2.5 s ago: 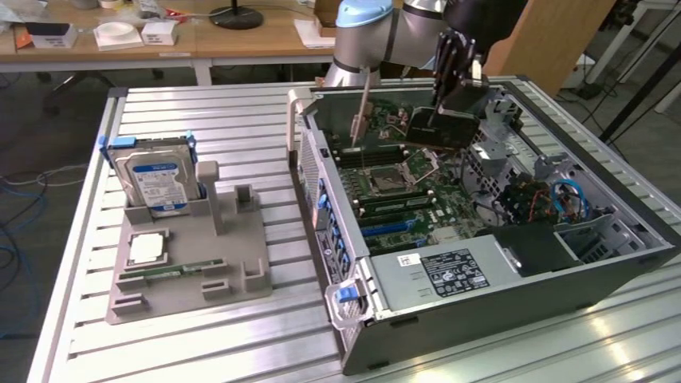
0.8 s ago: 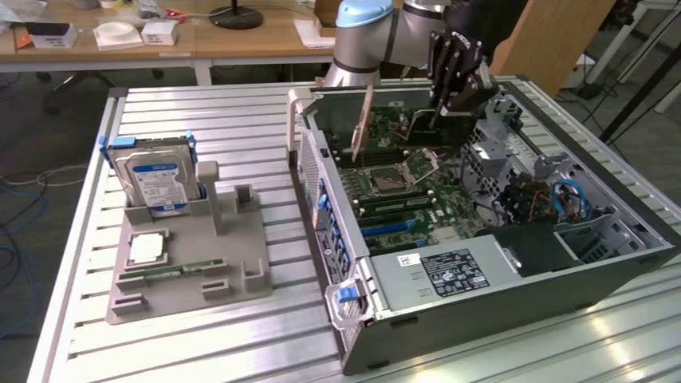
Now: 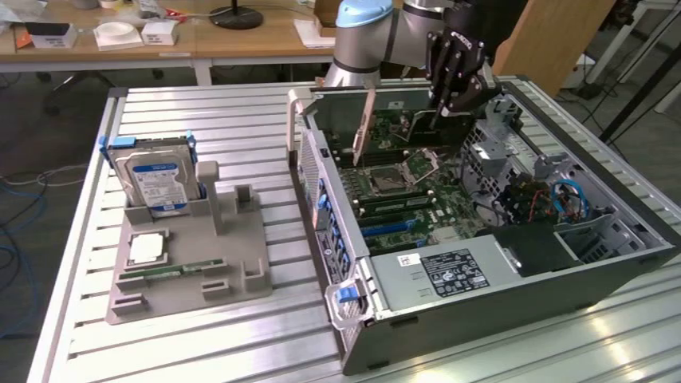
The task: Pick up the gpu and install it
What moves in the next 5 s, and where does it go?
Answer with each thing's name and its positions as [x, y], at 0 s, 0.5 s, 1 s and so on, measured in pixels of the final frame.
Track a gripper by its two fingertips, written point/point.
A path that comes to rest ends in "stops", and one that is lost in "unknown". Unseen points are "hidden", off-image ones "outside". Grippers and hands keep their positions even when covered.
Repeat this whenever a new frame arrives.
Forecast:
green graphics card with black cooler: [413, 130] [413, 130] [412, 131] [411, 133] [411, 136] [410, 138] [409, 140] [408, 142] stops
gripper: [431, 120]/[436, 127] [431, 120]/[436, 127] [431, 121]/[436, 128] [429, 125]/[435, 132] [428, 128]/[433, 136] [427, 130]/[433, 138] [427, 130]/[432, 138] [427, 131]/[432, 139] [426, 133]/[431, 141] stops

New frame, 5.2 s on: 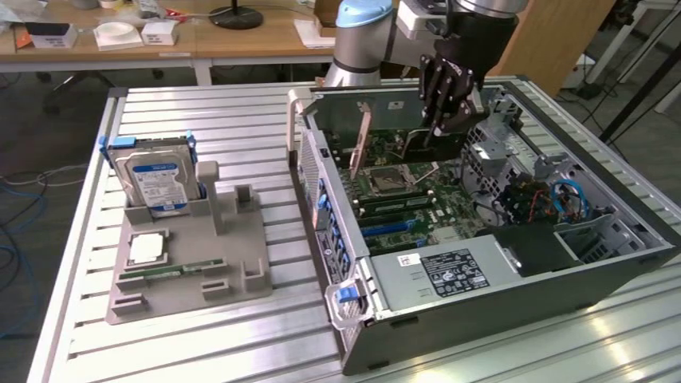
green graphics card with black cooler: [406, 148] [406, 148] [405, 150] [404, 154] [402, 158] [401, 162] [399, 167] [398, 171] [398, 174] [397, 177] [396, 181]
gripper: [425, 138]/[430, 145] [425, 138]/[430, 146] [424, 140]/[429, 148] [423, 144]/[428, 152] [422, 149]/[426, 157] [420, 154]/[425, 161] [419, 157]/[424, 165] [418, 161]/[422, 168] [417, 164]/[421, 172] [416, 168]/[420, 175] [414, 171]/[419, 179]

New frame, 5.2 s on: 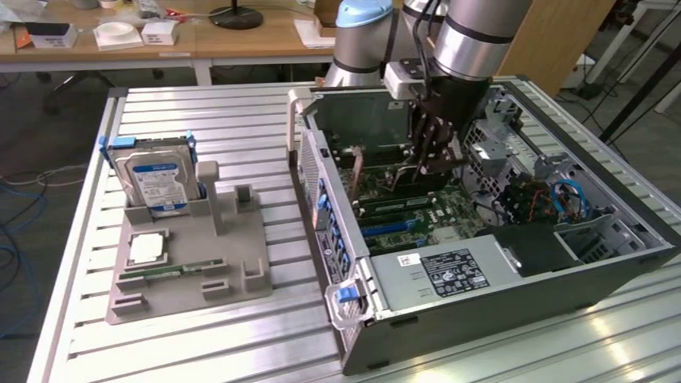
green graphics card with black cooler: [396, 182] [395, 186] [395, 189] [394, 195] [392, 199] [391, 202] [390, 205] [389, 208] [387, 211] stops
gripper: [414, 173]/[418, 180] [413, 176]/[417, 184] [413, 181]/[417, 188] [415, 188]/[419, 196] [410, 193]/[414, 201] [406, 198]/[410, 206] [404, 201]/[408, 209] [403, 202]/[407, 210] stops

